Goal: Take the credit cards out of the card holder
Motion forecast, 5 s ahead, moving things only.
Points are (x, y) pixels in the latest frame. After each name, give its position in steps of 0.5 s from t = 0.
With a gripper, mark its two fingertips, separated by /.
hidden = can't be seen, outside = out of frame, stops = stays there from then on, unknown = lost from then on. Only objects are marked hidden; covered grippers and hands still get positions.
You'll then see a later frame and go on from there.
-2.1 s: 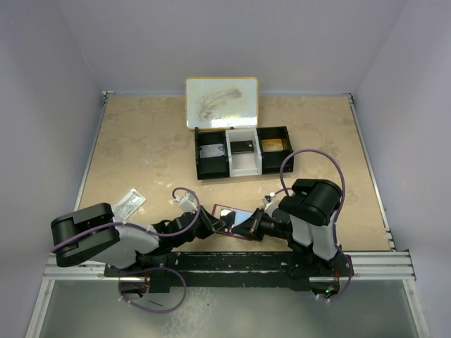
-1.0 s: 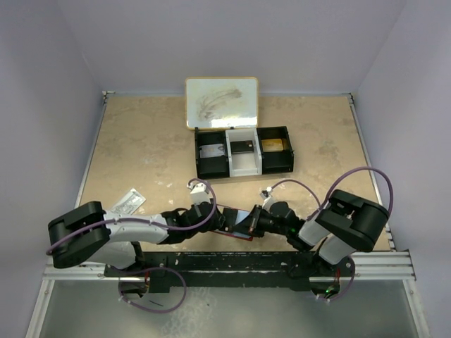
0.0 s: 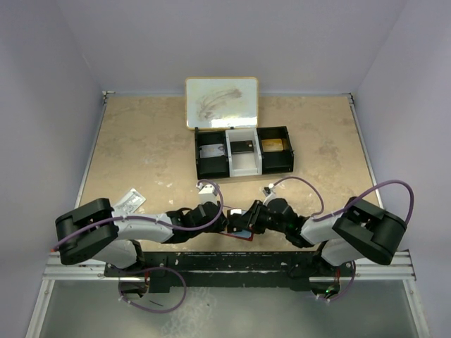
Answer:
black credit card: (235, 221) (234, 216) (237, 218) (238, 222) (238, 222) (238, 221) (237, 217) (242, 204) (254, 184) (261, 161) hidden
robot's left gripper: (227, 222)/(229, 222) (228, 222)/(229, 222) (227, 221)/(229, 221) (227, 220)/(230, 220) (229, 221)/(231, 221) (229, 221)/(232, 221) (228, 220)/(230, 220) (219, 213)/(229, 214) (198, 191)/(213, 190) (157, 173)/(173, 170) (144, 173)/(163, 168)
robot's right gripper: (233, 223)/(236, 224) (233, 217)/(234, 218) (237, 220)/(237, 220) (238, 225)/(238, 225) (236, 223)/(239, 225) (236, 223)/(238, 223) (238, 218)/(238, 218) (239, 207)/(239, 207) (255, 186)/(255, 186) (262, 164)/(262, 164) (259, 149)/(259, 149)

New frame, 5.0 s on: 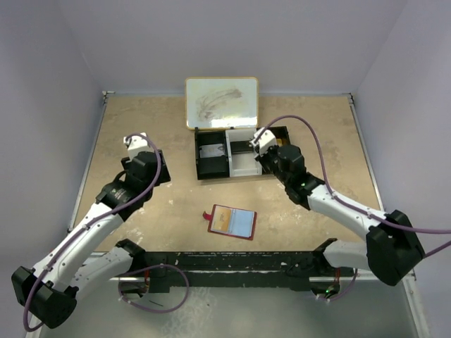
robot's right gripper: (259, 149)/(259, 149) (255, 143)/(255, 143) (247, 144)/(247, 144) (246, 144)/(246, 144) (243, 141)/(243, 141) (243, 143)/(243, 143) (244, 149)/(245, 141) (244, 151)/(245, 144) (249, 135)/(254, 126) (251, 156)/(264, 154) (241, 199)/(250, 199)

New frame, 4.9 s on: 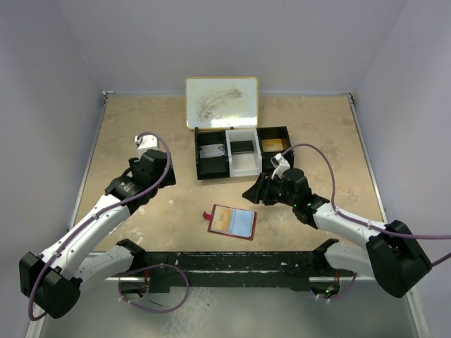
robot's left gripper: (149, 177)/(169, 174) (165, 177)/(181, 176) (210, 205)/(223, 207) (215, 213)/(225, 215) (211, 219)/(217, 219) (215, 217)/(220, 218) (214, 221)/(217, 221) (215, 221)/(218, 221) stops
robot's right gripper: (243, 194)/(252, 194) (232, 210)/(239, 211) (235, 218)/(241, 219) (234, 218)/(240, 219) (228, 221)/(233, 222) (226, 220)/(231, 221) (226, 220)/(229, 221) (228, 221)/(230, 222) (228, 222)/(228, 222) (232, 223)/(232, 223) (232, 223)/(232, 223)

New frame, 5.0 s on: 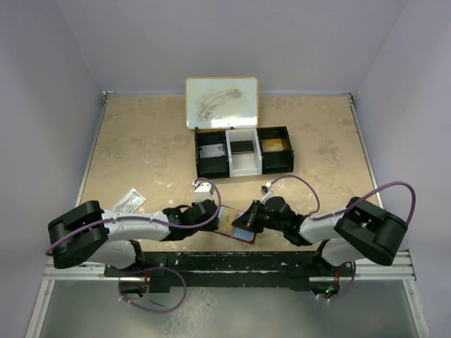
gold credit card: (228, 221) (229, 222) (232, 222) (232, 222) (232, 222) (231, 221) (230, 221) (236, 221) stops
robot's left gripper: (218, 221)/(219, 221) (217, 221)/(219, 221) (217, 221)/(221, 221) (228, 221)/(231, 222) (226, 221)/(228, 221) (224, 221)/(227, 221) (220, 221)/(223, 221) (222, 221)/(224, 221) (222, 221)/(224, 221) (221, 221)/(223, 221) (215, 218)/(218, 218)
robot's right gripper: (232, 223)/(232, 223) (235, 223)/(235, 223) (237, 225)/(237, 225) (237, 222)/(237, 222) (237, 219)/(238, 220) (233, 217)/(236, 219) (235, 218)/(235, 218) (242, 217)/(242, 217) stops

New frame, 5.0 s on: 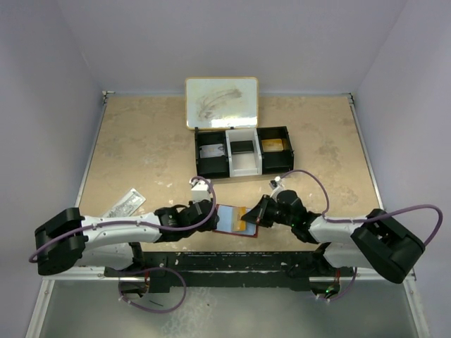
gold credit card: (239, 219) (239, 219) (238, 219) (241, 215) (251, 200) (272, 197) (279, 184) (284, 171) (289, 159) (288, 149) (284, 139)
robot's left gripper: (215, 218)/(218, 218) (224, 220)/(227, 220) (229, 218)/(231, 219) (225, 219)/(227, 219) (218, 212)/(223, 212) (240, 218)/(245, 219) (249, 223)/(252, 223) (244, 221)/(246, 222) (231, 220)/(234, 221) (211, 198)/(222, 199) (153, 175)/(174, 173)
robot's right gripper: (242, 217)/(242, 217) (242, 217)/(242, 217) (240, 218)/(240, 218) (243, 213)/(243, 213) (254, 199)/(254, 199) (274, 195)/(274, 195) (278, 195)/(278, 195) (287, 173)/(287, 173) (291, 157)/(291, 157) (288, 149)/(288, 149) (285, 138)/(285, 138)

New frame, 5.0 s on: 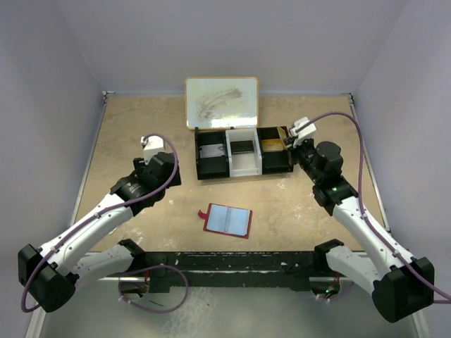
gold credit card: (283, 138) hidden hidden hidden hidden hidden hidden hidden hidden hidden (271, 147)
robot's left gripper: (152, 176)/(173, 173) (141, 176)/(164, 173) (140, 176)/(163, 172) (141, 176)/(164, 172) (143, 176)/(165, 173) (144, 177)/(166, 174) (145, 177)/(167, 175) stops
robot's right gripper: (285, 138)/(285, 138) (281, 140)/(281, 140) (278, 143)/(278, 143) (276, 142)/(276, 142) (270, 137)/(270, 137) (269, 141)/(269, 141) (270, 144)/(270, 141) (271, 147)/(273, 138) (270, 147)/(274, 136) (269, 146)/(274, 134) (267, 140)/(274, 132)

